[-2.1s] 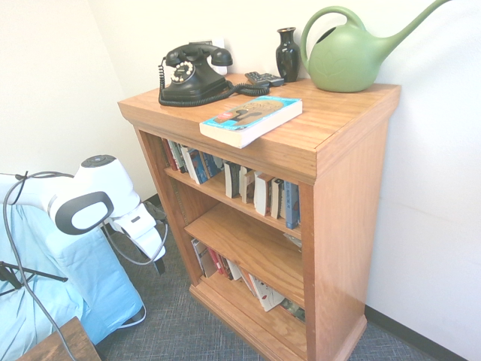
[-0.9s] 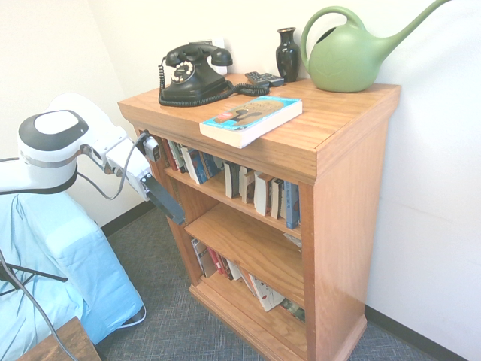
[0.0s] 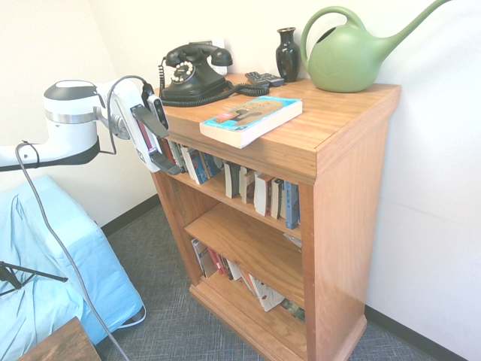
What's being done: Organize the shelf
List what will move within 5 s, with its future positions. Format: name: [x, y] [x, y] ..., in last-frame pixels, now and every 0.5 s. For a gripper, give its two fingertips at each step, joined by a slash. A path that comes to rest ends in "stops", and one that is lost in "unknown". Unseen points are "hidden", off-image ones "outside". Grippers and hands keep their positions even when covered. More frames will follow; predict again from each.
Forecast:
blue paperback book: [252, 120] [252, 120] [252, 120] [252, 120] [252, 120] [252, 120] [252, 119] [244, 113] [228, 102] [209, 127] [188, 160]
gripper: [164, 136]/[177, 169] [186, 126]/[197, 161] [199, 122]/[209, 154] [209, 118]/[219, 150] [218, 114]/[227, 146] [224, 116]/[232, 147] [230, 122]/[233, 141] [233, 129]/[234, 134] [212, 125]/[213, 129] [178, 159]/[178, 160] [144, 223]/[143, 222]

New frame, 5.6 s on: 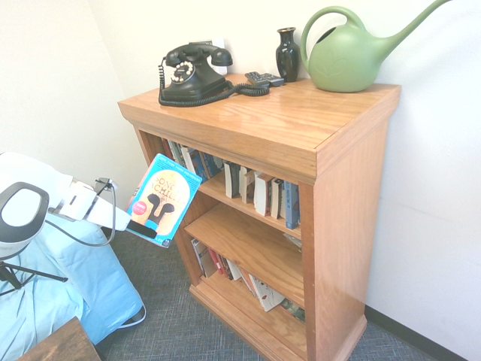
blue paperback book: [162, 199] [169, 186] [175, 188] [180, 193] [185, 190] [186, 187] [189, 185] [195, 180] [201, 174] [204, 171] [206, 169]
gripper: [152, 232]/[150, 231] [162, 214]/[159, 213] [173, 210]/[170, 209] [176, 218]/[173, 218] [177, 217]/[174, 216] [173, 212]/[170, 210] [180, 207]/[176, 206] [183, 193]/[180, 192] [191, 186]/[188, 185] [196, 182]/[193, 181] [198, 180]/[195, 179]

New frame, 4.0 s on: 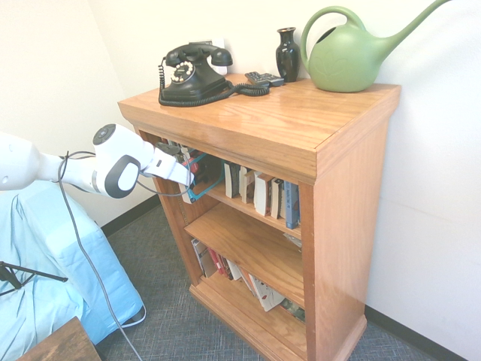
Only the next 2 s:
gripper: [191, 186]/[188, 185] [196, 182]/[193, 181] [198, 180]/[195, 179] [201, 180]/[193, 178] [197, 187]/[183, 182]

